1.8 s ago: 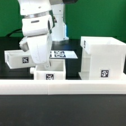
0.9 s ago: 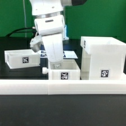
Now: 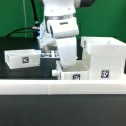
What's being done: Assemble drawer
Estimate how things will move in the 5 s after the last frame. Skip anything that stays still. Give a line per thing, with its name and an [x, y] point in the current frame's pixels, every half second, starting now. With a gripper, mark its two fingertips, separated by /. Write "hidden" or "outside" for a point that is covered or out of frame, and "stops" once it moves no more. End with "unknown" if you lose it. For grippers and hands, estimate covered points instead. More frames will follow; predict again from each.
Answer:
white drawer with knob: [74, 74] [78, 74] [81, 75] [81, 75] [81, 75] [81, 75] [81, 75] [81, 75] [83, 75] [86, 74] [92, 74]
gripper: [65, 69]/[65, 68] [68, 69]/[68, 68] [73, 70]/[73, 69] [73, 69]/[71, 66] [67, 60]/[64, 53] [52, 62]/[49, 54] [47, 77]/[44, 67] [44, 80]/[41, 70] [57, 81]/[55, 72] [68, 81]/[65, 73] [80, 80]/[74, 72]

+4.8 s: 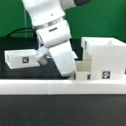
white drawer with knob: [88, 74] [97, 75] [99, 75] stops
gripper: [73, 81]/[68, 73] [82, 80]/[75, 72] [46, 79]/[46, 71] [33, 61]/[36, 56] [32, 63]/[38, 56] [18, 55]/[33, 50] [15, 54]/[33, 49] [19, 47]/[37, 45] [21, 49]/[38, 47] [22, 59]/[39, 57] [25, 60]/[36, 59]

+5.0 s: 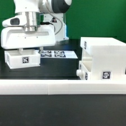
white drawer with knob: [23, 58] [23, 58] [30, 54] [36, 51] [40, 51] [45, 53] [54, 54] [60, 56] [63, 57] [68, 59] [74, 59]
gripper: [25, 60]/[36, 59] [31, 60]/[32, 60] [42, 55]/[43, 55] [48, 49]/[49, 49] [47, 50]/[47, 50] [47, 52]/[47, 52] [52, 54]/[52, 53] [55, 55]/[55, 55] [59, 56]/[59, 56] [61, 58]/[61, 57] [65, 58]/[65, 58]

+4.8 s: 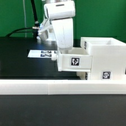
white drawer with knob: [74, 59] [75, 59] [74, 59] [74, 60] [74, 60] [74, 60] [74, 60] [75, 60] [77, 60] [78, 60] [78, 60]
gripper: [65, 58]/[65, 58] [66, 58]/[66, 58] [65, 58]/[65, 58] [65, 59]/[65, 58] [65, 58]/[65, 58] [64, 59]/[64, 58] [65, 59]/[64, 59] [65, 59]/[65, 59] [69, 59]/[69, 59] [69, 60]/[69, 59] [71, 59]/[68, 54]

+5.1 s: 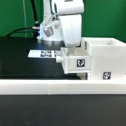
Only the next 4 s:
white drawer with knob: [78, 60] [78, 60] [78, 60] [78, 60] [78, 60] [87, 60] [90, 60] [99, 60] [101, 60]
gripper: [71, 57]/[68, 52] [58, 44]/[56, 39] [52, 47]/[50, 41] [52, 57]/[49, 50] [60, 61]/[56, 54] [69, 62]/[66, 54] [71, 63]/[68, 55] [84, 62]/[79, 55] [73, 63]/[68, 55]

